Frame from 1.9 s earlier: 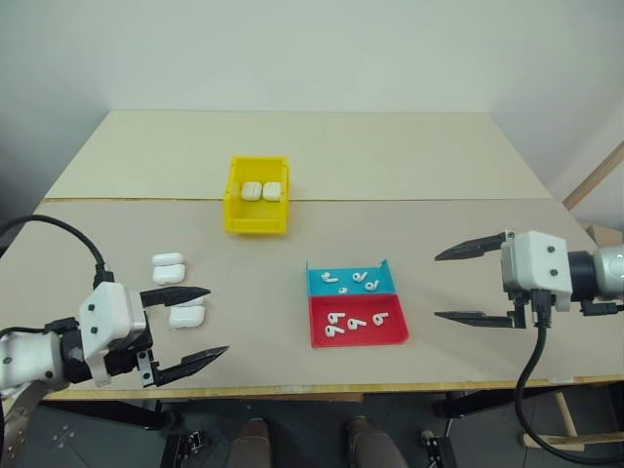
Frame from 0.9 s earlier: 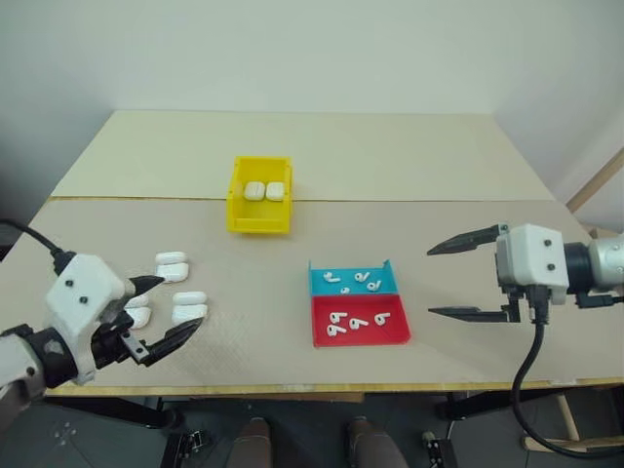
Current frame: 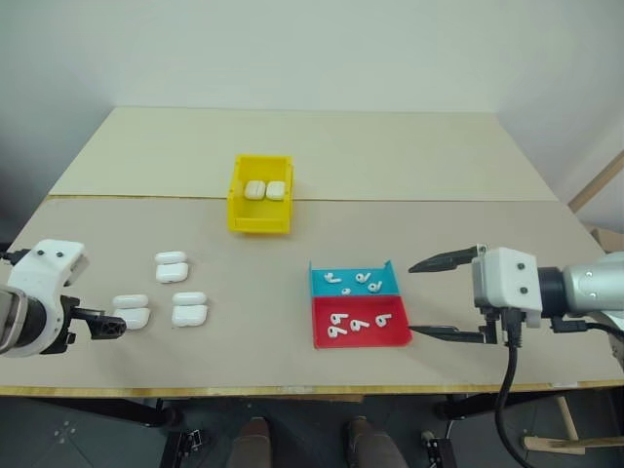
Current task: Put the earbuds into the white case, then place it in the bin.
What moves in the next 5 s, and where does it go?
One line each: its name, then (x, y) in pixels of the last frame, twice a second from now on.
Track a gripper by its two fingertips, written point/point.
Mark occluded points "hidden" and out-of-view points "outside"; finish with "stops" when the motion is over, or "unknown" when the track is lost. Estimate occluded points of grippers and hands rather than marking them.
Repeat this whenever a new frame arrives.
white earbud charging case: (134, 310) (134, 310) (134, 310) (134, 309) (136, 307) (137, 305) (142, 282) (148, 254) (205, 224) (243, 249) (262, 267)
left gripper: (97, 318)/(125, 327) (115, 306)/(146, 313) (118, 308)/(151, 315) (120, 308)/(155, 316) (122, 308)/(156, 314) (123, 307)/(156, 312) (127, 287)/(163, 292) (133, 262)/(173, 267) (194, 224)/(232, 242) (232, 245)/(268, 274) (252, 260)/(286, 293)
right gripper: (409, 270)/(409, 328) (414, 272)/(410, 330) (419, 272)/(413, 329) (420, 272)/(413, 327) (420, 271)/(412, 326) (419, 270)/(411, 326) (420, 261)/(412, 316) (421, 249)/(412, 304) (415, 257)/(418, 315) (400, 277)/(414, 332) (386, 293)/(403, 342)

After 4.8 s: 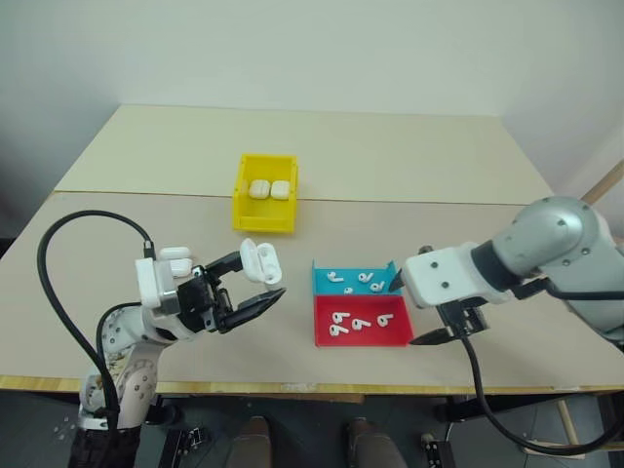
white earbud charging case: (261, 262) (263, 275) (265, 283) (266, 284) (266, 286) (267, 286) (267, 286) (267, 286) (266, 283) (262, 266) (285, 275)
white earbud: (383, 319) hidden hidden hidden hidden hidden hidden hidden hidden (360, 269) (352, 218)
left gripper: (251, 255)/(286, 289) (254, 268)/(286, 301) (256, 275)/(287, 308) (257, 277)/(288, 310) (257, 278)/(288, 311) (258, 278)/(288, 311) (258, 278)/(289, 311) (258, 277)/(288, 311) (257, 275)/(287, 308) (253, 259)/(287, 292) (277, 264)/(306, 304)
right gripper: (389, 290)/(409, 342) (381, 299)/(396, 342) (376, 306)/(388, 338) (376, 309)/(388, 333) (377, 311)/(388, 331) (379, 312)/(388, 328) (381, 313)/(388, 325) (381, 313)/(388, 324) (379, 307)/(385, 318) (354, 261)/(356, 277) (348, 208)/(343, 225)

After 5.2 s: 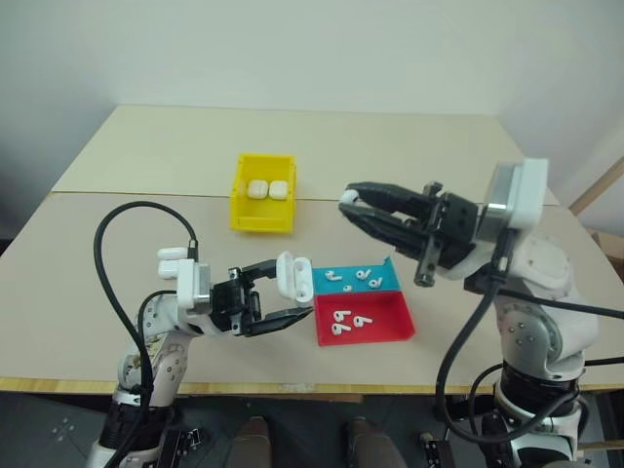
white earbud charging case: (294, 278) (299, 285) (300, 285) (300, 286) (299, 287) (282, 296) (264, 305) (254, 309) (258, 309) stops
white earbud: (349, 198) (327, 242) (306, 266) (304, 268) (306, 275) (288, 284) (269, 294) (260, 297) (264, 298) stops
left gripper: (287, 266)/(314, 309) (292, 272)/(319, 316) (293, 271)/(321, 317) (293, 271)/(321, 318) (293, 272)/(320, 320) (274, 283)/(301, 327) (256, 293)/(283, 333) (247, 297)/(274, 335) (250, 297)/(277, 336) stops
right gripper: (346, 187)/(338, 205) (322, 230)/(319, 253) (299, 254)/(298, 277) (297, 256)/(296, 278) (299, 253)/(298, 289) (317, 250)/(320, 284) (335, 248)/(341, 279) (349, 248)/(361, 270) (350, 254)/(363, 273) (350, 259)/(363, 276) (350, 263)/(362, 279)

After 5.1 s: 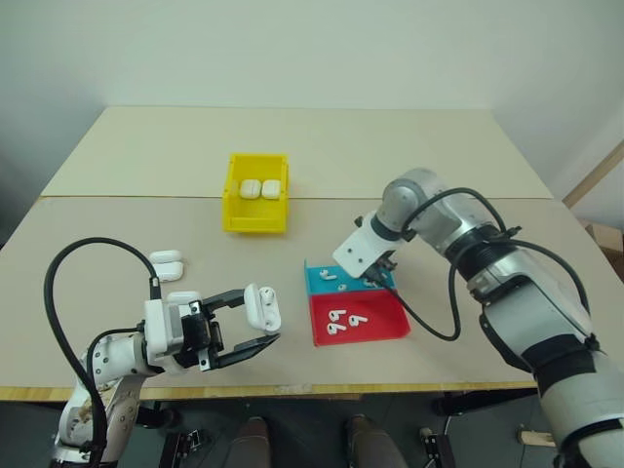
white earbud charging case: (262, 308) (263, 308) (263, 308) (264, 305) (264, 305) (264, 303) (273, 276) (292, 270) (306, 270) (311, 270) (311, 270)
white earbud: (268, 296) (268, 296) (268, 295) (269, 292) (269, 292) (269, 292) (278, 264) (297, 259) (312, 259) (318, 258) (318, 258)
white earbud: hidden hidden hidden hidden hidden hidden (351, 164) (351, 194) (334, 244) (321, 269) (316, 272)
left gripper: (254, 295)/(281, 334) (255, 295)/(281, 333) (255, 294)/(282, 333) (256, 292)/(283, 331) (256, 292)/(283, 331) (256, 291)/(282, 330) (265, 264)/(293, 303) (284, 258)/(312, 300) (299, 257)/(324, 302) (304, 256)/(330, 303) (304, 256)/(330, 303)
right gripper: (350, 264)/(362, 280) (351, 266)/(361, 281) (351, 266)/(361, 281) (354, 268)/(359, 278) (354, 268)/(359, 278) (352, 256)/(357, 266) (353, 157)/(345, 173) (353, 187)/(344, 205) (334, 235)/(327, 256) (320, 258)/(315, 280) (315, 261)/(309, 283)

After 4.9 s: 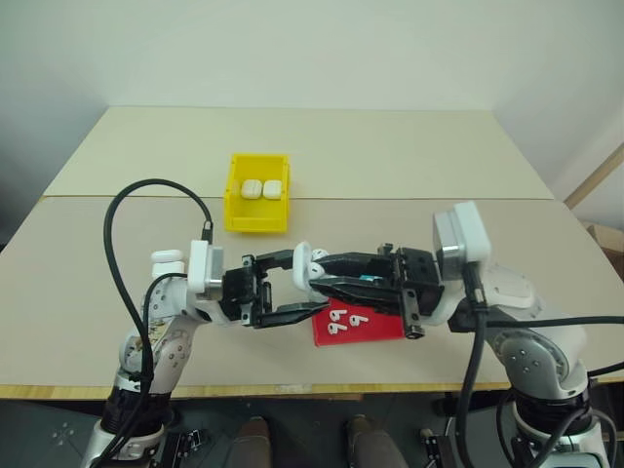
white earbud charging case: (311, 270) (310, 270) (310, 270) (310, 269) (311, 269) (314, 268) (316, 272) (319, 275) (312, 259) (291, 215) (272, 177)
white earbud: (316, 272) (316, 274) (316, 276) (318, 278) (319, 279) (322, 278) (324, 282) (327, 285) hidden hidden hidden
left gripper: (304, 256)/(330, 303) (303, 256)/(330, 303) (303, 256)/(328, 302) (302, 256)/(328, 302) (303, 255)/(330, 301) (307, 255)/(332, 299) (308, 257)/(333, 301) (311, 259)/(335, 304) (303, 245)/(326, 284) (279, 208)/(305, 233) (258, 177)/(285, 190)
right gripper: (315, 260)/(309, 283) (315, 263)/(309, 285) (315, 264)/(309, 287) (313, 263)/(309, 289) (327, 236)/(325, 260) (312, 217)/(310, 227) (288, 230)/(288, 235) (293, 244)/(293, 249) (315, 239)/(316, 243) (350, 219)/(351, 223) (383, 203)/(383, 207)

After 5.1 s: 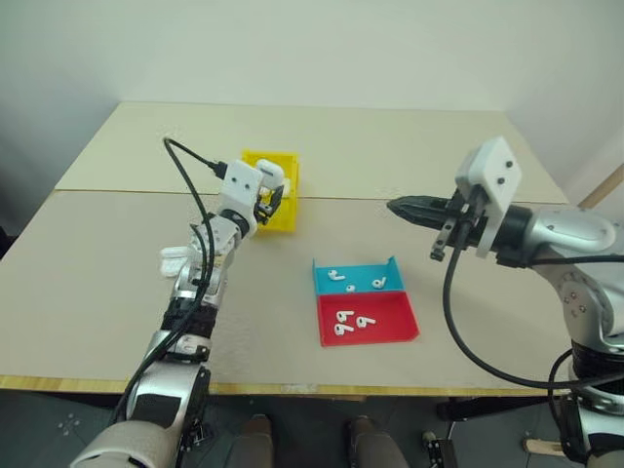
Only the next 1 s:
white earbud charging case: (270, 175) (263, 202) (258, 206)
left gripper: (256, 175)/(283, 187) (251, 192)/(284, 195) (247, 191)/(282, 222)
right gripper: (387, 203)/(387, 207) (395, 208)/(395, 211) (434, 236)/(434, 240)

